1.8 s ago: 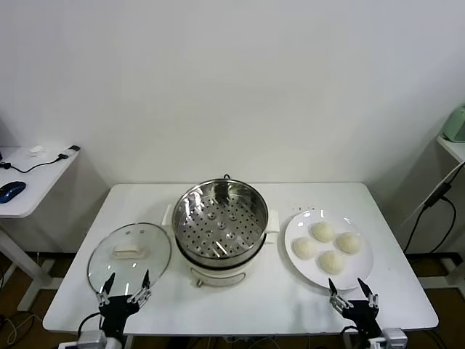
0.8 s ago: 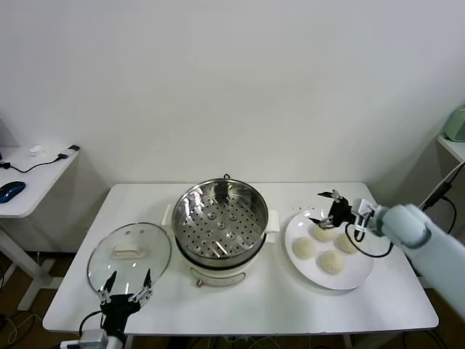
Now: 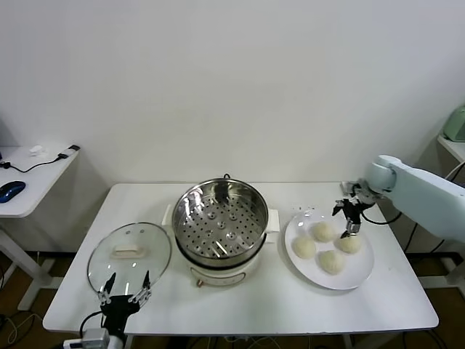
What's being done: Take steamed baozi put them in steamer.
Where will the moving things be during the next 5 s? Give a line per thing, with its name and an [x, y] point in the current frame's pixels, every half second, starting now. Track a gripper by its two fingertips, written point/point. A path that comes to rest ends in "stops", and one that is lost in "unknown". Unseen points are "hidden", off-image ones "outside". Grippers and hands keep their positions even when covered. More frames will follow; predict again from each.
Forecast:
white baozi: [323, 232] [323, 232] [322, 230] [293, 221] [264, 211] [235, 202] [226, 204] stops
robot's right gripper: [333, 217]/[339, 240] [327, 221]/[331, 242] [324, 222]/[327, 238] [314, 193]/[320, 209] [251, 177]/[268, 192] [224, 197]/[244, 204] [216, 199]/[235, 205] [212, 193]/[237, 202] [266, 168]/[287, 185] [311, 214]/[321, 239] [311, 234]/[315, 259]

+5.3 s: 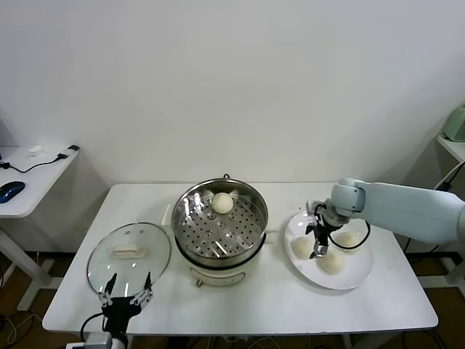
white baozi: [304, 248] [304, 248] [304, 231] [279, 187] [216, 201] [200, 219] [195, 221] stops
robot's left gripper: [116, 274]/[149, 272] [116, 274]/[149, 273] [119, 273]/[152, 272] [121, 268]/[155, 267] [120, 266]/[154, 265] [121, 265]/[154, 264] [122, 266]/[155, 265] [122, 266]/[156, 265] [122, 266]/[155, 265] [121, 271]/[154, 269] [122, 271]/[156, 270]
robot's right gripper: [308, 235]/[311, 259] [306, 239]/[308, 256] [309, 217]/[312, 233] [265, 173]/[268, 190] [213, 198]/[214, 216] [198, 210]/[198, 228] [196, 205]/[197, 232] [246, 178]/[251, 203] [328, 213]/[336, 239] [336, 244]/[343, 270] [333, 248]/[338, 274]

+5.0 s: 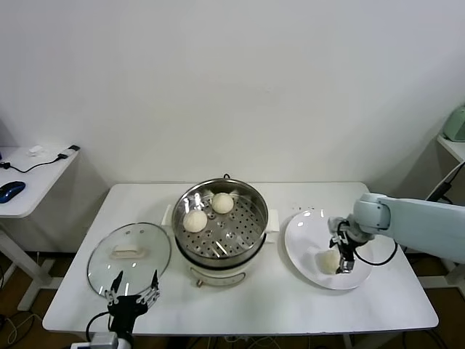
white baozi: [331, 262] [322, 238] [312, 213] [253, 199] [230, 230] [217, 245] stops
robot's right gripper: [333, 249]/[338, 274] [331, 251]/[335, 268] [314, 208]/[320, 224] [244, 197]/[259, 211] [217, 237]/[236, 242] [205, 242]/[232, 248] [230, 201]/[257, 213] [326, 186]/[342, 209] [356, 217]/[367, 241] [352, 228]/[360, 252] [348, 233]/[354, 251]

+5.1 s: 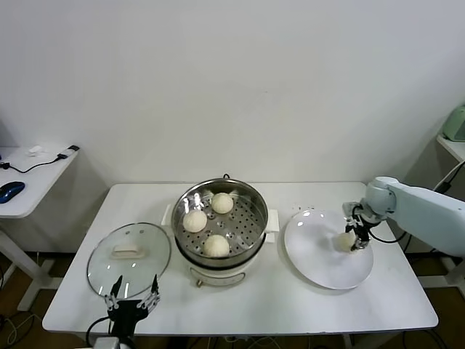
white baozi: [349, 242] [322, 208] [270, 196] [244, 216] [241, 221] stops
robot's left gripper: [122, 276]/[155, 274] [124, 272]/[158, 271] [127, 267]/[161, 267] [127, 269]/[160, 269] [127, 270]/[160, 269] [125, 271]/[158, 270] [124, 263]/[157, 262] [123, 247]/[156, 247] [108, 239]/[145, 241] [94, 245]/[125, 254] [105, 249]/[122, 263]
robot's right gripper: [349, 234]/[354, 250] [329, 204]/[334, 221] [266, 184]/[271, 203] [242, 208]/[246, 227] [242, 214]/[246, 234] [235, 190]/[238, 216] [255, 117]/[241, 139] [319, 138]/[296, 151] [346, 195]/[321, 202] [350, 238]/[323, 241] [345, 249]/[318, 252]

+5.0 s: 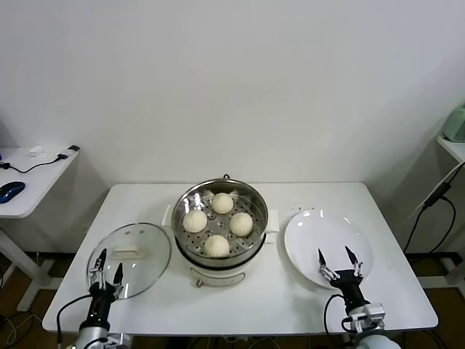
glass lid with white handle: [129, 260] [129, 260] [129, 260] [129, 260] [127, 259] [115, 242] [138, 225] [171, 209] [215, 213] [221, 219] [220, 220]
robot's left gripper: [105, 249]/[122, 263] [112, 244]/[122, 259] [114, 237]/[123, 252] [118, 239]/[123, 247] [121, 243]/[122, 244] [105, 228]/[106, 229] [109, 195]/[110, 196] [158, 188]/[159, 189] [203, 189]/[203, 191] [215, 194]/[215, 196] [212, 196]/[213, 198]
robot's right gripper: [345, 249]/[318, 252] [343, 253]/[315, 255] [343, 255]/[315, 257] [339, 257]/[311, 260] [337, 259]/[309, 262] [339, 258]/[311, 261] [337, 253]/[309, 258] [333, 253]/[305, 259] [337, 257]/[308, 262] [344, 257]/[315, 259] [346, 257]/[316, 259]

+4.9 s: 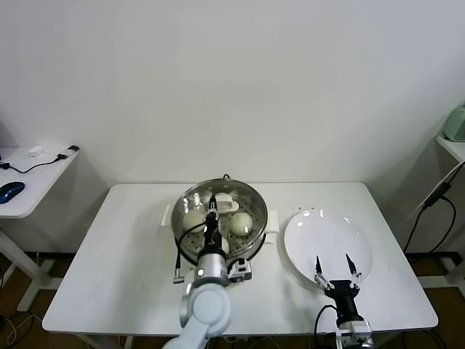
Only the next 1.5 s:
robot's left gripper: [213, 196]/[213, 197] [211, 196]/[212, 199] [208, 191]/[214, 207] [163, 183]/[192, 199]

